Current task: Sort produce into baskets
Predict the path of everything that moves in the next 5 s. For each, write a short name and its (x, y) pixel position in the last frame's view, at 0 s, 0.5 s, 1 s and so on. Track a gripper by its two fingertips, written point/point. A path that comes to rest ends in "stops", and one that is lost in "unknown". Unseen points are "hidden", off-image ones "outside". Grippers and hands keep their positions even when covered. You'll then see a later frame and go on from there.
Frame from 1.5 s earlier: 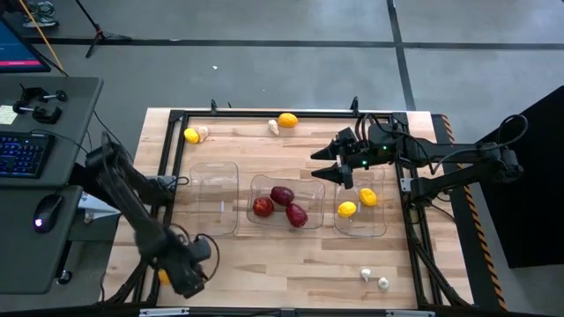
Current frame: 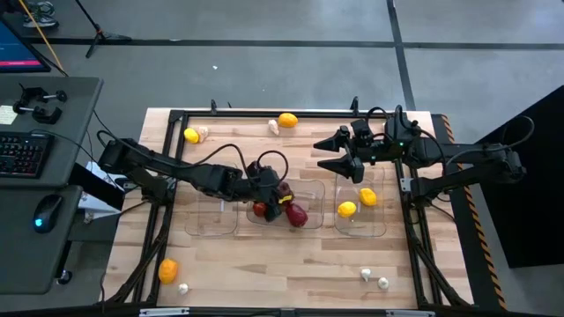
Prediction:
orange mango: (287, 120) (287, 120) (287, 120) (287, 120) (287, 120) (287, 120) (288, 120) (288, 120) (289, 124) (296, 125) (303, 122)
robot's left gripper: (278, 181)/(287, 198) (259, 195)/(262, 219) (250, 167)/(256, 192) (255, 119)/(266, 139) (246, 109)/(262, 120) (247, 111)/(262, 122) stops
robot's right gripper: (319, 163)/(315, 147) (318, 172)/(316, 159) (311, 194)/(316, 187) (289, 146)/(300, 145) (282, 127)/(293, 123) (276, 119)/(288, 112) (282, 116)/(284, 115) (286, 115)/(286, 115) (290, 124)/(290, 124) (301, 134)/(301, 134) (296, 114)/(296, 114)

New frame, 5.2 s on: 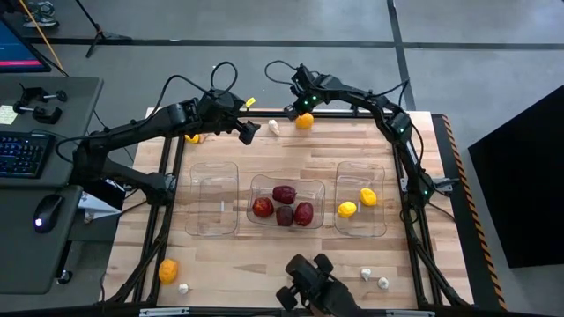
orange mango: (304, 121) (308, 126) (313, 132) (315, 134) (315, 134) (315, 134) (316, 134) (318, 134) (324, 128) (345, 151) (362, 180)
robot's left gripper: (244, 114)/(259, 125) (244, 114)/(259, 125) (244, 114)/(259, 125) (243, 115)/(259, 127) (244, 114)/(259, 127) (245, 116)/(260, 128) (245, 116)/(259, 129) (245, 116)/(259, 129) (245, 116)/(259, 129) (253, 112)/(266, 126) (256, 105)/(268, 119)
robot's right gripper: (295, 113)/(295, 113) (304, 120)/(304, 120) (307, 130)/(307, 130) (307, 118)/(307, 118) (322, 132)/(322, 132) (311, 118)/(311, 118) (310, 123)/(322, 121) (307, 134)/(323, 130) (317, 133)/(325, 131) (334, 155)/(342, 149) (352, 182)/(363, 182)

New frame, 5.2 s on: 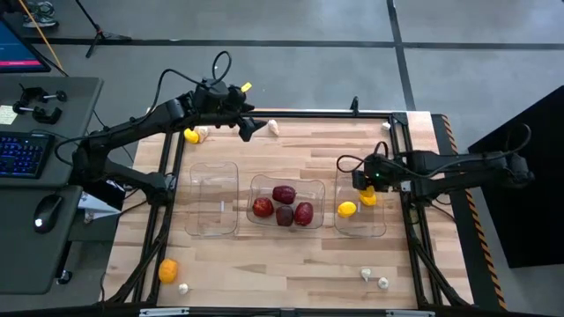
orange mango: (366, 187) (361, 183) (357, 183) (354, 187) (351, 193) stops
robot's left gripper: (254, 108)/(266, 122) (254, 108)/(266, 122) (251, 106)/(264, 118) (251, 106)/(264, 118) (248, 103)/(262, 114) (205, 105)/(224, 110) (196, 120)/(215, 121) (189, 133)/(207, 126) (182, 137)/(197, 126) (184, 142)/(197, 130) (187, 138)/(200, 127)
robot's right gripper: (355, 186)/(366, 188) (347, 182)/(358, 182) (345, 179)/(356, 180) (346, 182)/(356, 182) (342, 181)/(358, 181) (339, 171)/(353, 171) (340, 170)/(353, 167) (340, 170)/(353, 165) (341, 171)/(353, 163) stops

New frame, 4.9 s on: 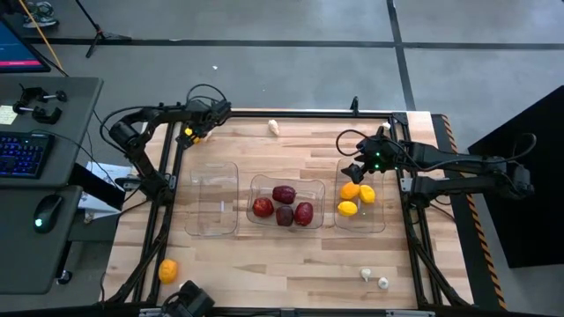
yellow lemon: (191, 136) (191, 136) hidden hidden hidden (287, 153) (335, 188) (354, 188) (348, 191) (348, 198) (348, 201)
robot's left gripper: (188, 139)/(201, 129) (183, 138)/(195, 127) (184, 146)/(195, 135) (187, 134)/(192, 131) (224, 121)/(231, 121) (287, 161)/(289, 167) (335, 185)/(336, 194) (355, 185)/(356, 194) (353, 177)/(355, 192) (318, 168)/(321, 184) (230, 209)/(234, 225)
robot's right gripper: (342, 170)/(354, 159) (342, 170)/(354, 159) (342, 170)/(354, 159) (342, 169)/(354, 159) (341, 154)/(357, 151) (334, 119)/(335, 118) (341, 116)/(339, 110) (339, 117)/(336, 114) (340, 120)/(338, 113) (354, 118)/(352, 108) (340, 131)/(343, 123)

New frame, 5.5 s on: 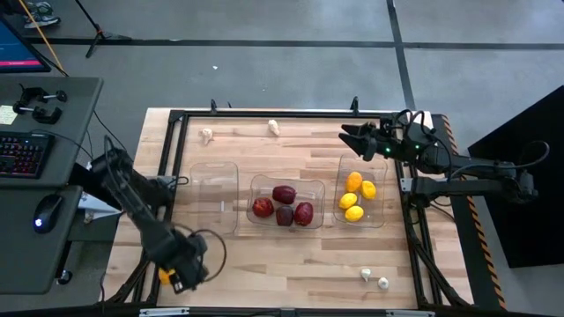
orange mango: (167, 270) hidden hidden hidden hidden hidden hidden hidden (169, 263) (227, 224) (295, 190)
robot's left gripper: (173, 256)/(179, 273) (169, 262)/(171, 281) (166, 258)/(165, 280) (170, 257)/(168, 285) (162, 262)/(158, 289) (164, 257)/(161, 284) (165, 252)/(163, 278) (168, 256)/(168, 275) (166, 255)/(168, 273) (224, 224)/(227, 240) (310, 179)/(312, 195)
robot's right gripper: (339, 134)/(341, 126) (339, 135)/(341, 128) (338, 136)/(340, 130) (337, 138)/(340, 131) (336, 143)/(340, 137) (335, 145)/(340, 138) (335, 145)/(339, 139) (335, 147)/(340, 141) (335, 148)/(340, 142) (337, 147)/(337, 138) (348, 131)/(344, 121)

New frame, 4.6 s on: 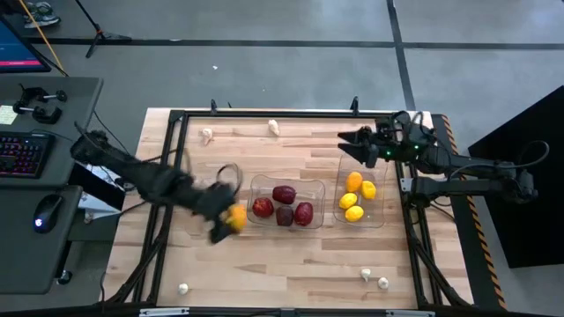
orange mango: (236, 217) (304, 185) (336, 173) (344, 168) (351, 180) (345, 187) stops
robot's left gripper: (237, 214)/(240, 230) (315, 178)/(318, 193) (346, 170)/(350, 185) (348, 163)/(353, 179) (349, 152)/(355, 175) (323, 159)/(327, 183) (282, 171)/(287, 193) (257, 159)/(264, 177) (257, 151)/(265, 169) stops
robot's right gripper: (338, 144)/(338, 135) (348, 130)/(344, 120) (348, 129)/(344, 119) (348, 130)/(344, 119) (348, 130)/(344, 119) (347, 129)/(343, 121) (337, 143)/(332, 137) (324, 192)/(318, 186) (349, 265)/(360, 254) (364, 285)/(383, 275) (357, 280)/(374, 274)

